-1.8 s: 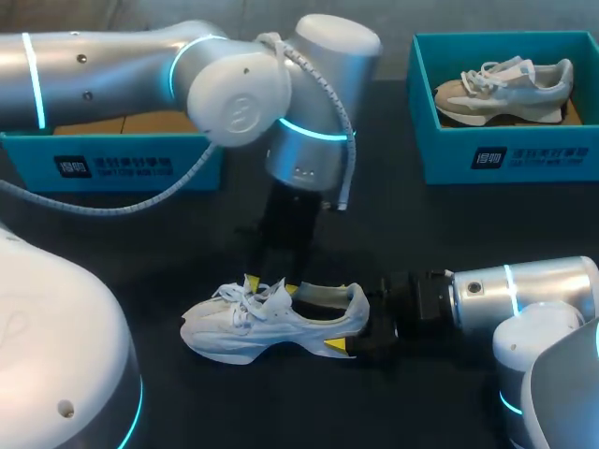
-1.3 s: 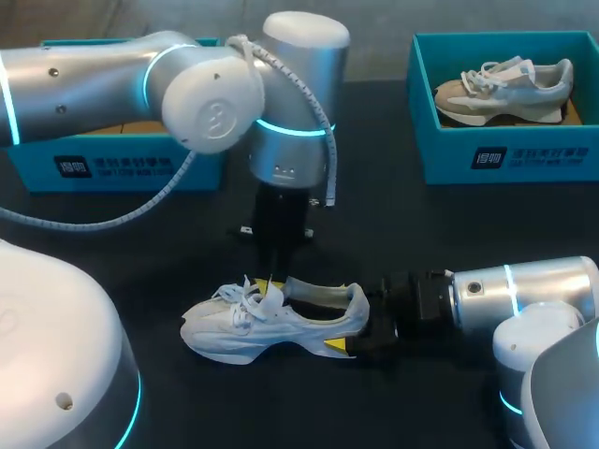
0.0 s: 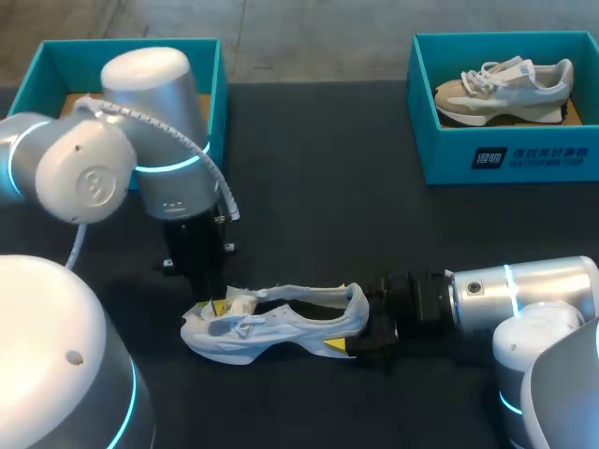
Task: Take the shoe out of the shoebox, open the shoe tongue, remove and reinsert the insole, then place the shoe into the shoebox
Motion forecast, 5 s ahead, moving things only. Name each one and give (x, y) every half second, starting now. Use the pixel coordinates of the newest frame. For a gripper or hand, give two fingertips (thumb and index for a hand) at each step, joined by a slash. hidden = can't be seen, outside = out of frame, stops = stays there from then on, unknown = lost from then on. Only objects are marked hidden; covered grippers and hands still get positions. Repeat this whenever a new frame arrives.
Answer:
hand on the left: outside outside outside outside outside outside (304, 79)/(297, 100) (302, 88)/(296, 110) (306, 94)/(295, 118) (313, 94)/(296, 121) (313, 93)/(296, 121)
hand on the right: outside outside outside outside outside (391, 33)/(395, 45) (348, 66)/(362, 97) (342, 89)/(359, 127) (348, 94)/(360, 131) stops
robot's left gripper: (215, 309)/(217, 309) (209, 305)/(225, 304) (192, 267)/(234, 272) (227, 235)/(236, 240) (256, 246)/(256, 247) (269, 253)/(269, 254) (288, 280)/(288, 281) (297, 284)/(297, 285) (306, 299)/(306, 300) (305, 317)/(305, 317) (299, 324)/(299, 325)

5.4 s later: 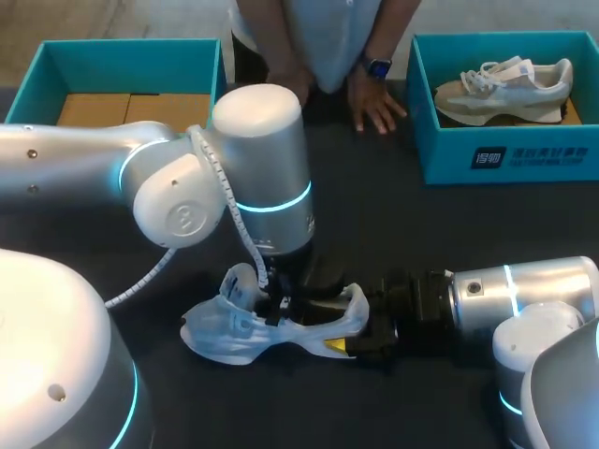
robot's left gripper: (295, 331)/(295, 332) (297, 323)/(292, 338) (299, 322)/(295, 338) (298, 322)/(298, 324) (301, 318)/(301, 320) (297, 311)/(297, 312) (288, 302)/(288, 303) (283, 291)/(283, 292) (301, 309)/(301, 310) (298, 320)/(298, 320) (297, 325)/(296, 327)

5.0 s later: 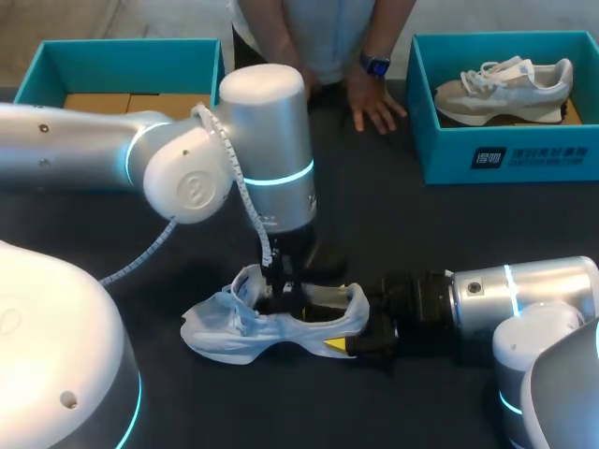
robot's left gripper: (297, 325)/(296, 327) (297, 329)/(294, 336) (300, 325)/(298, 336) (299, 316)/(298, 323) (301, 311)/(301, 315) (296, 301)/(296, 301) (291, 293)/(291, 293) (293, 294)/(293, 295) (307, 314)/(307, 314) (306, 322)/(303, 328) (303, 327)/(300, 336)

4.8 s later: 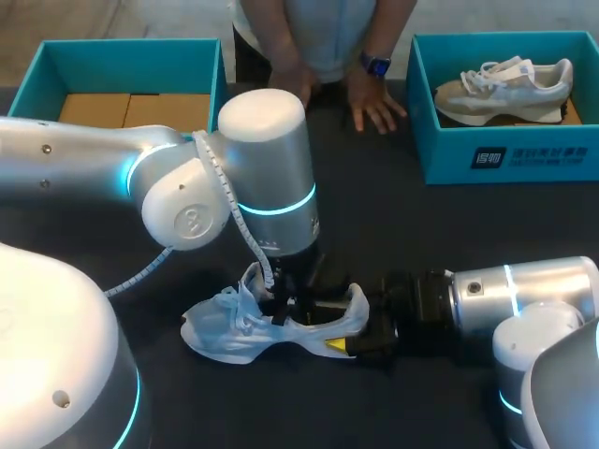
hand on the right: (345, 90)/(360, 131) (345, 90)/(360, 131) (345, 90)/(360, 131) (345, 90)/(360, 131) (345, 90)/(360, 131) (345, 90)/(360, 131) (345, 90)/(360, 131) (345, 89)/(360, 131) (345, 89)/(360, 131) (343, 82)/(356, 119) (347, 75)/(351, 101)
robot's left gripper: (303, 326)/(300, 334) (302, 327)/(299, 337) (302, 320)/(300, 328) (303, 311)/(303, 314) (305, 309)/(304, 311) (302, 308)/(302, 309) (297, 294)/(297, 295) (295, 301)/(295, 302) (290, 319)/(289, 320) (286, 323)/(284, 328) (290, 329)/(286, 340)

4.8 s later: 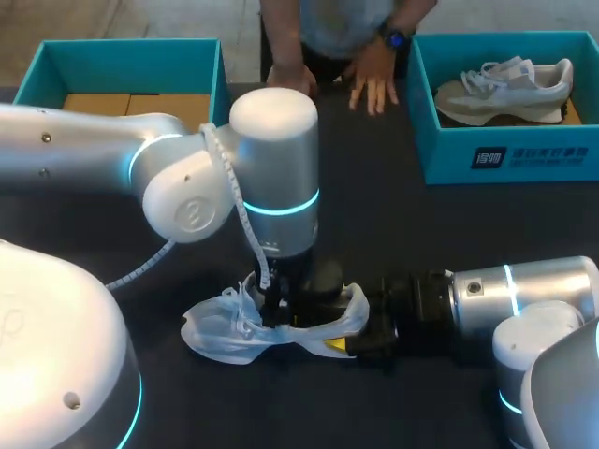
hand on the right: (343, 77)/(352, 109) (356, 73)/(348, 87) (356, 73)/(348, 86) (356, 73)/(348, 86) (355, 73)/(348, 86) (355, 73)/(347, 86) (355, 73)/(347, 86) (355, 73)/(347, 86) (355, 73)/(347, 86) (354, 75)/(349, 87) (349, 82)/(359, 94)
robot's left gripper: (288, 329)/(284, 338) (292, 327)/(288, 341) (292, 321)/(290, 334) (293, 310)/(291, 319) (294, 306)/(294, 310) (295, 302)/(295, 304) (289, 292)/(289, 294) (283, 286)/(282, 287) (276, 277)/(275, 278) (281, 280)/(280, 282) (284, 279)/(279, 288)

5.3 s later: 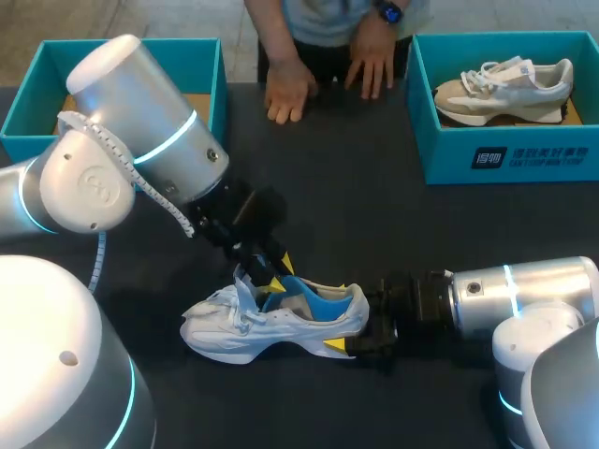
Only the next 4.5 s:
blue insole: (292, 303) (292, 303) (292, 303) (292, 303) (293, 303) (294, 304) (296, 302) (300, 298) (305, 294) (310, 290)
hand on the left: (315, 95)/(296, 121) (305, 92)/(294, 115) (308, 91)/(294, 117) (313, 95)/(295, 120) (315, 96)/(297, 121) (315, 97)/(298, 121) (315, 98)/(298, 121) (313, 96)/(298, 118) (310, 88)/(298, 113) (307, 79)/(297, 107)
hand on the right: (346, 87)/(365, 98) (332, 63)/(346, 85) (345, 45)/(358, 72) (352, 45)/(358, 70) (355, 45)/(359, 68) (358, 45)/(361, 67) (358, 45)/(361, 67) (357, 46)/(362, 68) (357, 48)/(364, 71) (357, 51)/(366, 73)
robot's left gripper: (287, 277)/(281, 289) (294, 272)/(285, 291) (304, 276)/(292, 296) (309, 286)/(294, 304) (316, 285)/(301, 302) (319, 285)/(305, 301) (320, 299)/(319, 300) (317, 285)/(316, 286) (303, 278)/(302, 280) (319, 284)/(318, 286)

